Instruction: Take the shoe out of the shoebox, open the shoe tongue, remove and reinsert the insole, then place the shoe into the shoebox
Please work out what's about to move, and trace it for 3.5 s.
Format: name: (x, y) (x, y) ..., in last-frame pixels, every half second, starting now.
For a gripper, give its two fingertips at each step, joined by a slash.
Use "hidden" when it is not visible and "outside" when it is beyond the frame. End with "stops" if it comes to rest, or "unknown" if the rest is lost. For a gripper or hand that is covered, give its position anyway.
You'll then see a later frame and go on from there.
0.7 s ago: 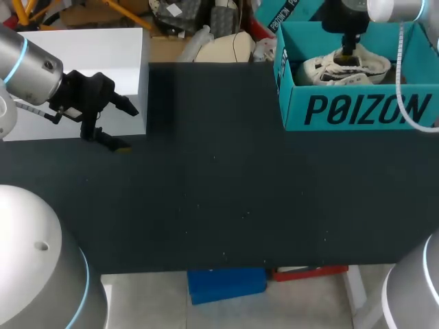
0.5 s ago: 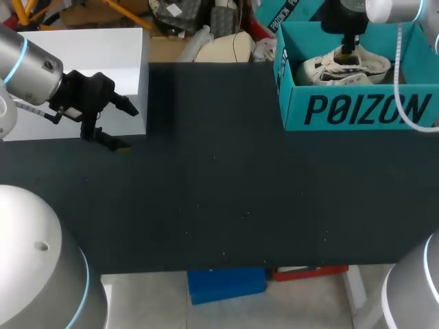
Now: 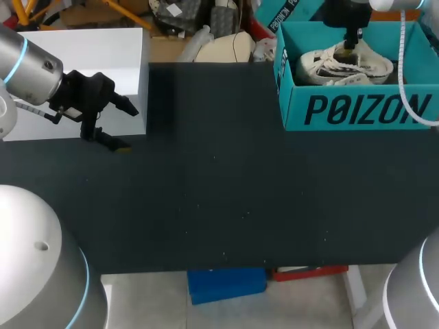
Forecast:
robot's right gripper: (345, 53)/(345, 53) (343, 56)/(343, 56) (342, 62)/(342, 61) (342, 63)/(342, 62) (342, 61)/(342, 61) (339, 62)/(339, 62) (343, 65)/(338, 52) (345, 47)/(345, 40)

